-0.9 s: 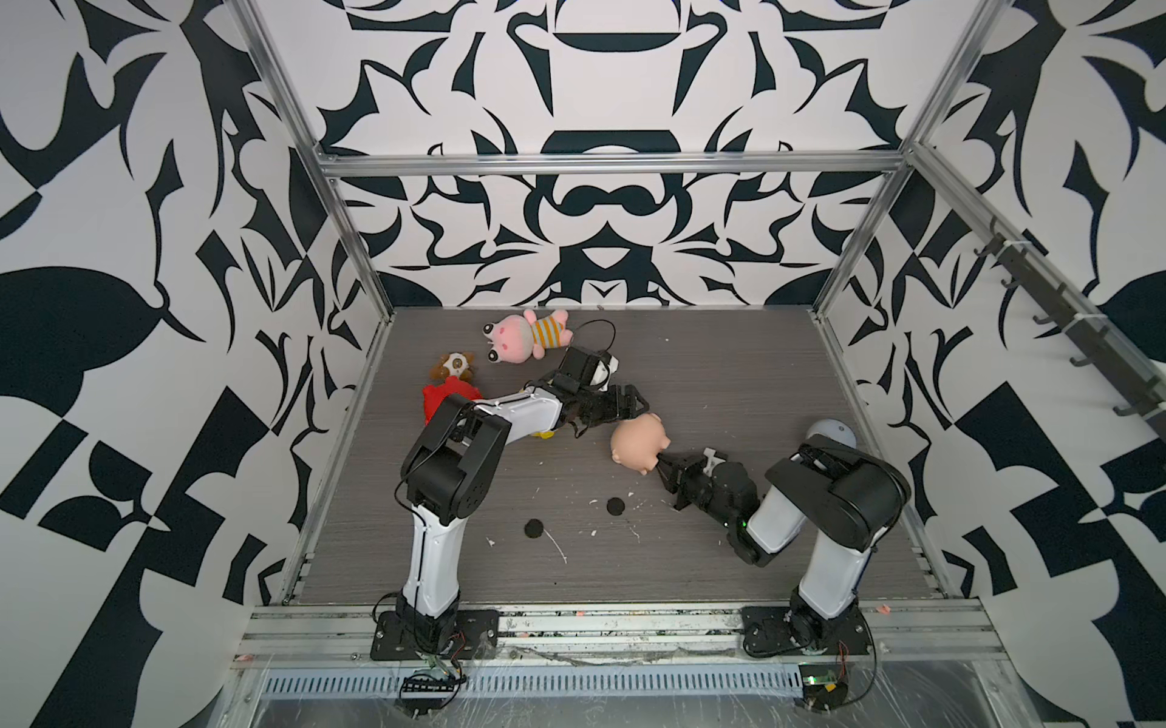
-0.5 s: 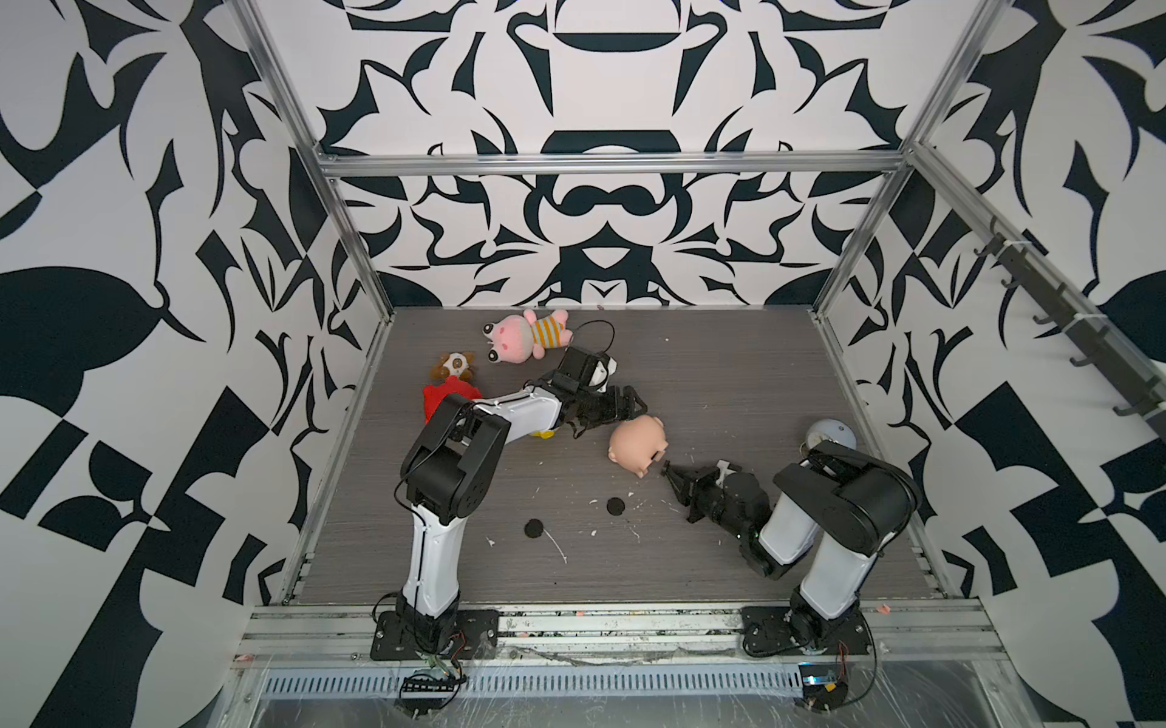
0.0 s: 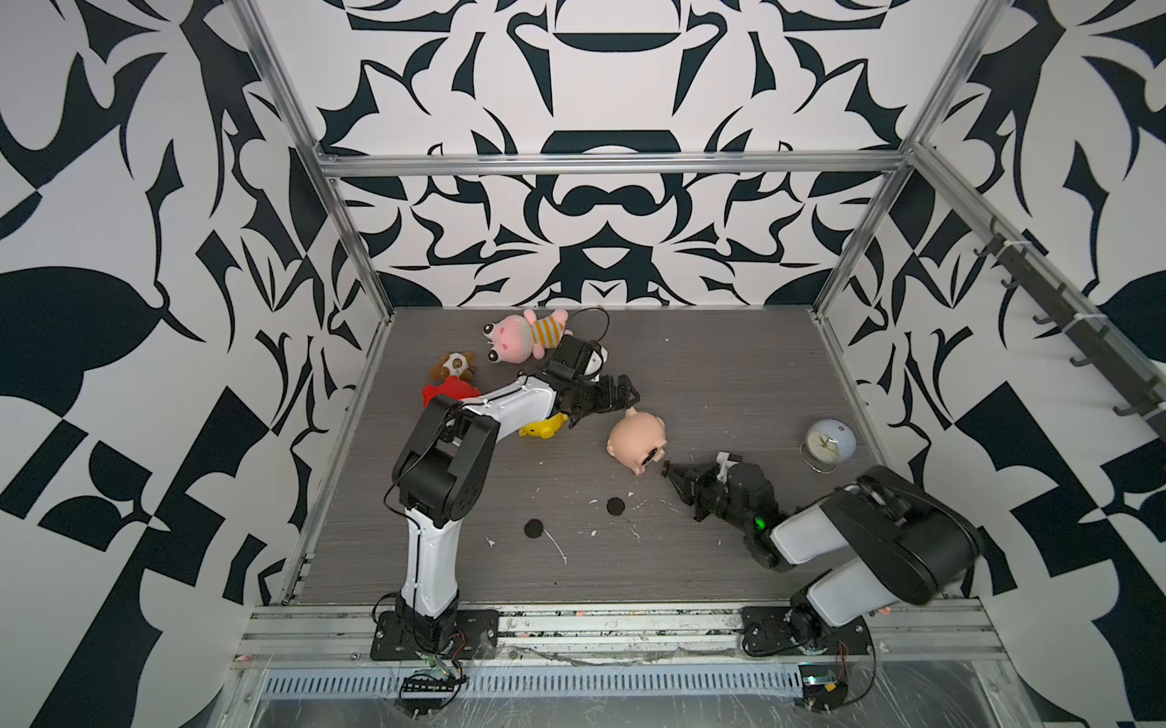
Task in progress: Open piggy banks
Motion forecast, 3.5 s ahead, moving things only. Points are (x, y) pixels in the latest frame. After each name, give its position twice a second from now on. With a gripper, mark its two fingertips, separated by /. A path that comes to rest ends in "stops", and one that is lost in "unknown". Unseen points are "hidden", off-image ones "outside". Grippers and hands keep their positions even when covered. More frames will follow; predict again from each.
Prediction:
black round plug: (667, 470) (700, 451) hidden (687, 493) stops
left gripper: (634, 402)/(638, 389) (590, 362)/(592, 344) (508, 387)/(512, 370) (467, 399)/(469, 384) (451, 412)/(421, 407) (438, 424)/(401, 421) (449, 418)/(400, 422) (461, 413)/(399, 424)
right gripper: (665, 473)/(670, 464) (698, 457)/(703, 446) (684, 483)/(694, 477) (682, 491)/(695, 487) (721, 441)/(729, 426) (745, 445)/(760, 435) (739, 437)/(766, 431) (732, 428)/(772, 428)

